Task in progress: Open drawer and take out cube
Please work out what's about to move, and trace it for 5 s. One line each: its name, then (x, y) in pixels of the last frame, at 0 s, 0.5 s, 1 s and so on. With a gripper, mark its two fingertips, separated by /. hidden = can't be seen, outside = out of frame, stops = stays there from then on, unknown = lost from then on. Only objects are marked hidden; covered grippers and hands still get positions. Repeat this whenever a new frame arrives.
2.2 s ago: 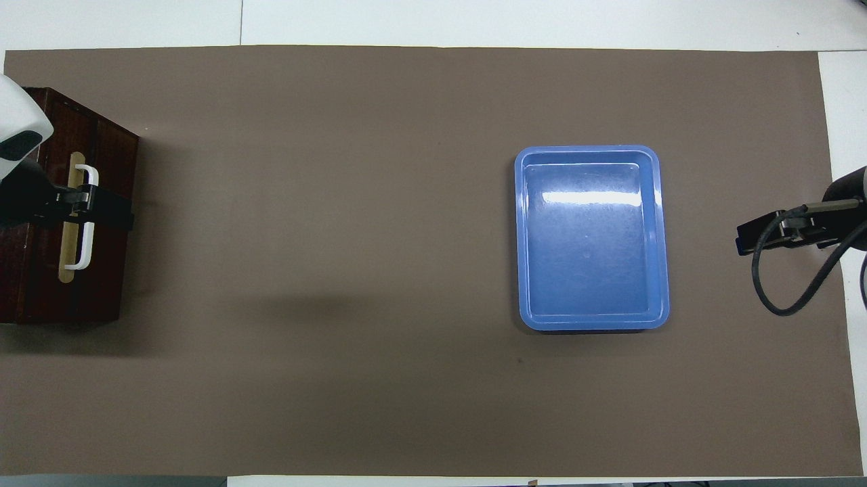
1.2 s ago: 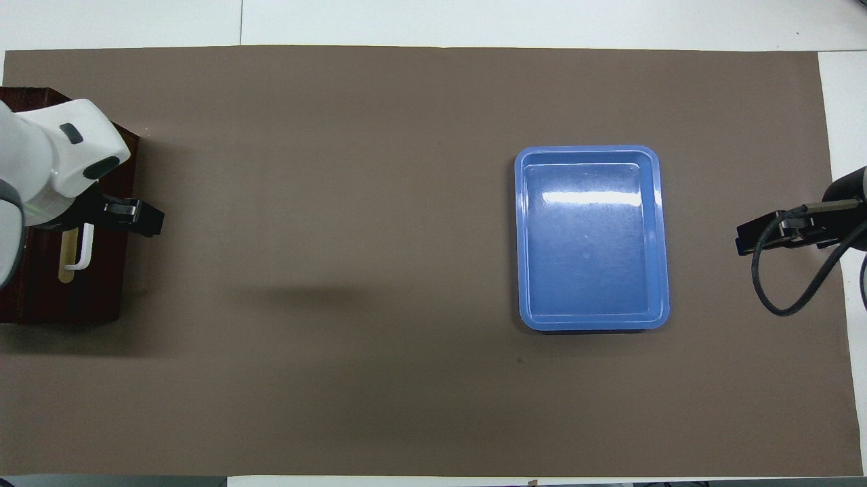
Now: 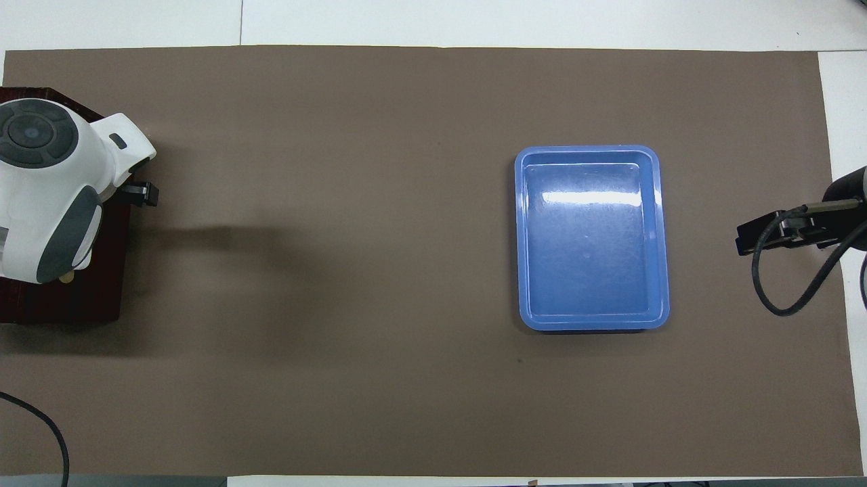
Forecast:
wooden drawer with white handle: (27, 212) (27, 212) (41, 212) (66, 212) (92, 212) stops
robot's left gripper: (135, 200)/(70, 192) (147, 207)/(84, 198) (163, 206)/(102, 195) (205, 208)/(147, 196) (224, 213)/(167, 200) (210, 206)/(148, 193) (182, 176)/(113, 179) (86, 158)/(29, 198) (99, 159)/(73, 216) (89, 167)/(76, 225) (93, 182)/(80, 237)

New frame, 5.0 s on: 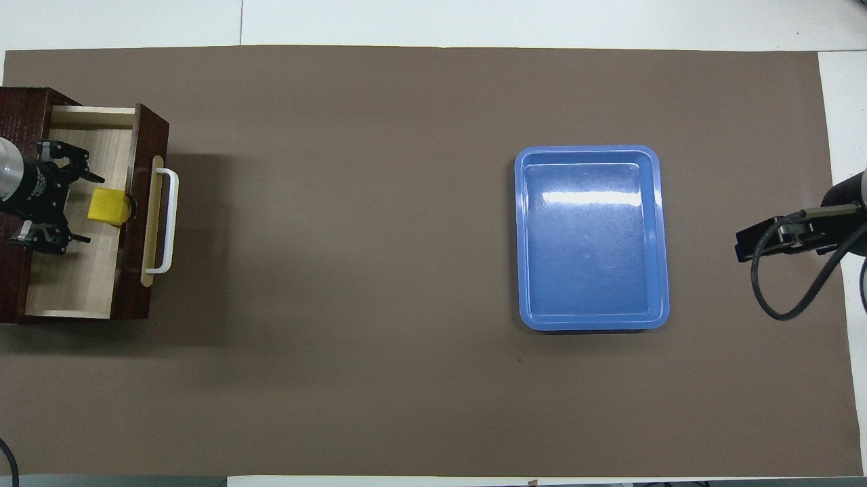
yellow cube: (108, 206) (108, 210) (104, 205) (134, 186) (222, 183) (283, 184) (300, 185) (307, 187) (313, 188) stops
robot's left gripper: (93, 182)/(80, 237) (101, 187)/(89, 238) (103, 193)/(95, 225) (95, 165)/(86, 200) (221, 166)/(221, 200) (277, 169)/(280, 203) (284, 168)/(288, 202) (294, 171)/(298, 206) stops
robot's right gripper: (817, 245)/(743, 252) (811, 245)/(738, 253) (801, 245)/(727, 254) (765, 255)/(695, 243) (613, 270)/(566, 222) (454, 252)/(439, 192) (393, 246)/(383, 189) (356, 249)/(341, 194) (351, 226)/(340, 169) (332, 224)/(322, 165) (329, 228)/(318, 172)

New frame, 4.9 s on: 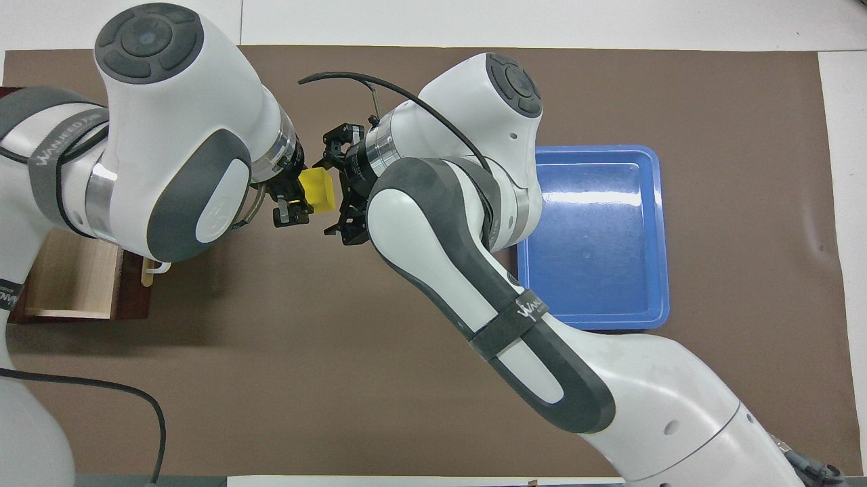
wooden drawer with white handle: (92, 212) (92, 212) (92, 212) (92, 212) (92, 212) (92, 212) (66, 213) (27, 212) stops
yellow cube: (316, 189) (320, 193) (321, 196) (351, 193) (439, 179) (582, 243) (593, 269) (572, 280) (564, 290) (562, 295) (561, 298)
robot's left gripper: (299, 174)/(303, 208) (304, 181)/(308, 214) (304, 180)/(309, 214) (284, 159)/(288, 218) (220, 186)/(210, 241) (174, 195)/(159, 248) (129, 187)/(108, 240) (69, 191)/(42, 243) (117, 155)/(94, 213) (163, 161)/(113, 214) (116, 183)/(42, 200)
robot's right gripper: (329, 229)/(318, 171) (327, 214)/(322, 180) (328, 214)/(323, 179) (342, 211)/(336, 177) (452, 196)/(444, 161) (591, 258)/(581, 226) (603, 288)/(595, 258) (571, 297)/(565, 267) (570, 305)/(565, 276) (569, 310)/(563, 281) (567, 311)/(562, 283)

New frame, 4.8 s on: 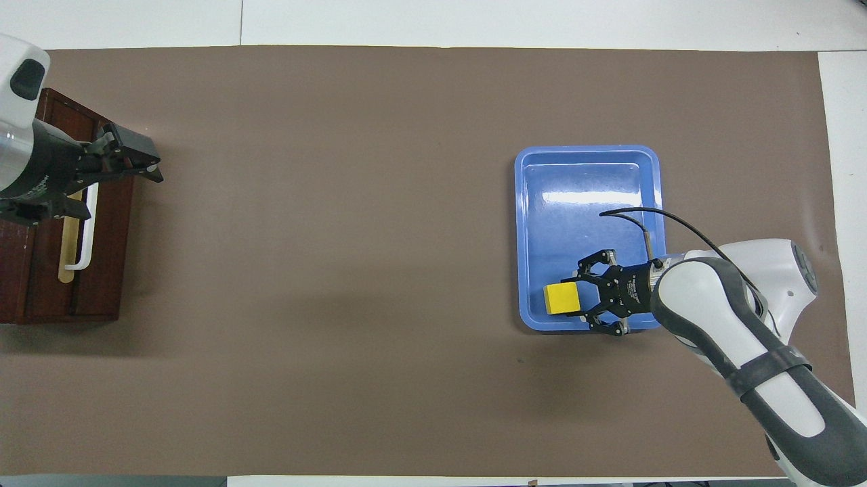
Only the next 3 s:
robot's left gripper: (151, 174)/(84, 210) (87, 198)/(15, 203) (111, 210)/(41, 210) (126, 219)/(56, 216) (126, 222)/(57, 218) (125, 228)/(57, 220) (120, 227)/(51, 221)
robot's right gripper: (568, 311)/(562, 282) (566, 319)/(558, 278) (580, 298)/(562, 249) (669, 251)/(622, 215) (793, 214)/(724, 212) (821, 230)/(744, 234) (820, 233)/(747, 234)

